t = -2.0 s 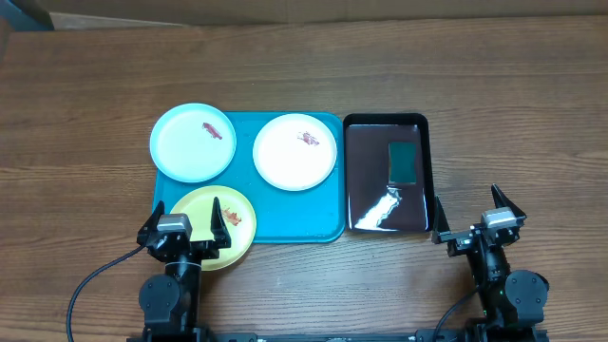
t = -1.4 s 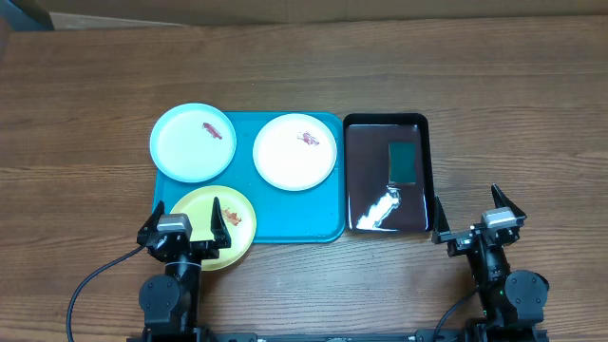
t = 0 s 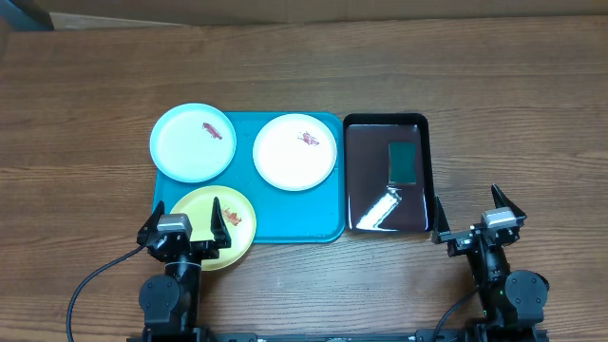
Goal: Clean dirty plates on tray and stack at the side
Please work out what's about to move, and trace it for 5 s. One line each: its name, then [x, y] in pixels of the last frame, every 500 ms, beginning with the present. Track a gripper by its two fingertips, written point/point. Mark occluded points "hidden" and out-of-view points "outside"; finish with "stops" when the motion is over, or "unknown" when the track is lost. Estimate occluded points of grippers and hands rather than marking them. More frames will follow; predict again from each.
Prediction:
robot's right gripper: [438, 197]/[492, 186] [438, 197]/[492, 186] [438, 197]/[492, 186] [438, 197]/[492, 186] [438, 197]/[492, 186] [439, 197]/[493, 186] [439, 197]/[493, 187] [441, 200]/[492, 193] [439, 173]/[490, 170] [407, 174]/[438, 175] [394, 180]/[426, 179]

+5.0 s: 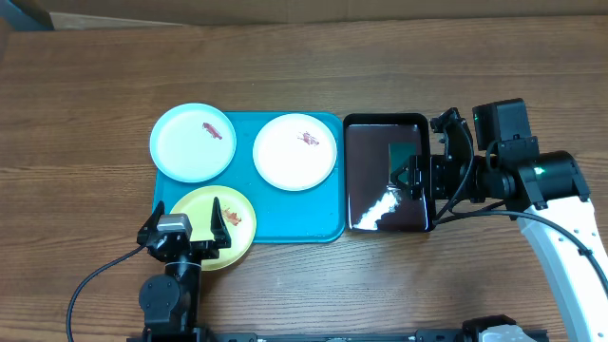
robot's right gripper: [394, 180]/[426, 179] [395, 181]/[428, 179] [396, 183]/[430, 181] [396, 187]/[431, 185] [384, 186]/[421, 183] [380, 167]/[416, 165] [386, 156]/[415, 156] [387, 153]/[416, 153] [395, 156]/[423, 159] [391, 161]/[420, 164] [390, 162]/[414, 164]

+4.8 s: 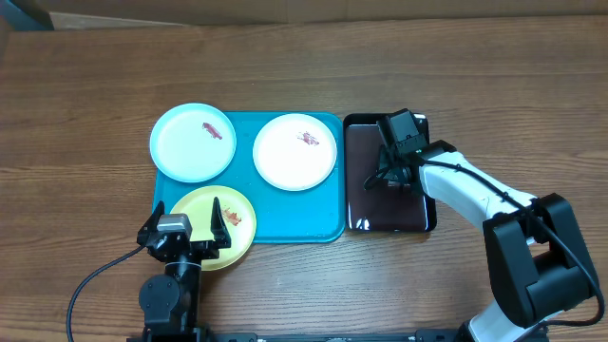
robot's left gripper: [164, 203]/[214, 199] [164, 203]/[214, 199] [164, 203]/[214, 199] [164, 203]/[214, 199] [164, 198]/[216, 196] [152, 190]/[210, 190] [192, 149]/[239, 136] [249, 148]/[252, 147] [237, 158]/[259, 149] [250, 173]/[268, 168] [251, 167]/[267, 162]
robot's right gripper: [389, 162]/[415, 164] [391, 162]/[413, 164] [401, 162]/[401, 162] [402, 159]/[402, 159] [401, 155]/[401, 155] stops

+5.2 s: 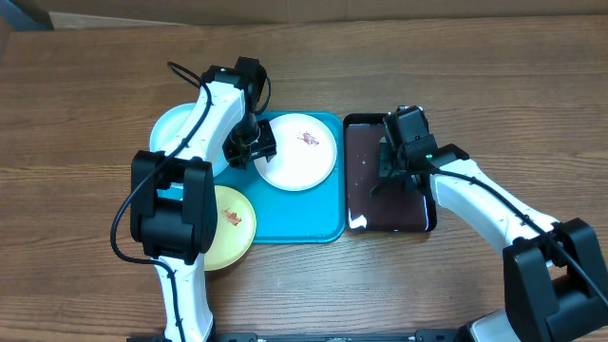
robot's left gripper: [247, 167]/[267, 160] [244, 146]/[271, 138] [238, 171]/[262, 162] [243, 170]/[260, 163] [248, 169]/[255, 166] [248, 170]/[255, 168] [248, 169]/[256, 166] [248, 169]/[256, 166] [248, 166]/[258, 161] [252, 167]/[263, 162] [254, 171]/[263, 167]

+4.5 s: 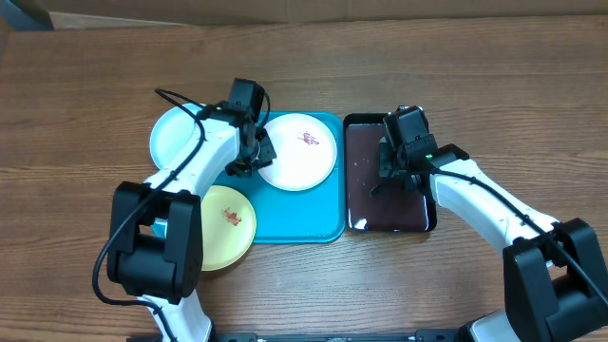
green sponge: [394, 159] [394, 159] [394, 159] [394, 158] [397, 150] [403, 155] [400, 165] [392, 138] [373, 124] [345, 134] [317, 143]
robot's right gripper: [398, 155]/[398, 155] [398, 155]/[398, 155] [398, 155]/[398, 155] [398, 155]/[398, 155] [404, 156]/[404, 156] [404, 148]/[404, 148] [409, 150]/[409, 150] [402, 167]/[402, 167] [369, 113]/[369, 113] [319, 131]/[319, 131] [319, 138]/[319, 138]

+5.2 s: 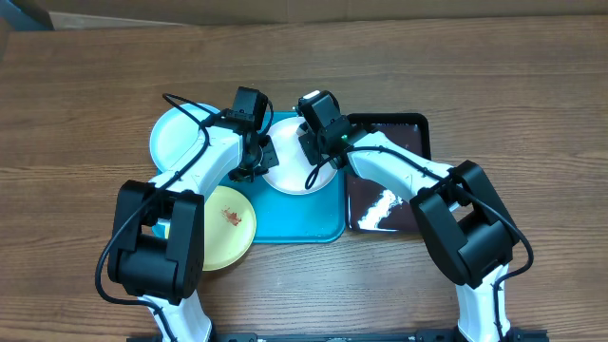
white plate: [298, 156] [298, 157] [297, 158] [296, 159] [296, 160] [296, 160] [296, 160] [296, 160] [295, 159] [288, 154] [286, 136]
green sponge: [312, 145] [310, 146] [308, 147] [303, 152] [316, 144] [370, 143] [404, 153] [406, 155] stops
robot's left gripper: [259, 168]/[260, 168] [259, 168]/[260, 168] [259, 168]/[260, 168] [257, 169]/[257, 169] [257, 169]/[257, 169] [257, 169]/[257, 169] [256, 170]/[258, 169] [254, 170]/[260, 168] [254, 172]/[260, 170] [256, 173]/[257, 172] [240, 137]/[240, 137]
robot's right gripper: [320, 137]/[320, 137] [319, 139]/[322, 137] [320, 141]/[321, 140] [309, 154]/[310, 153] [304, 155]/[304, 155] [385, 137]/[385, 137] [410, 153]/[411, 153] [399, 124]/[427, 125] [456, 104]/[498, 120] [460, 105]/[503, 123] [460, 105]/[503, 123]

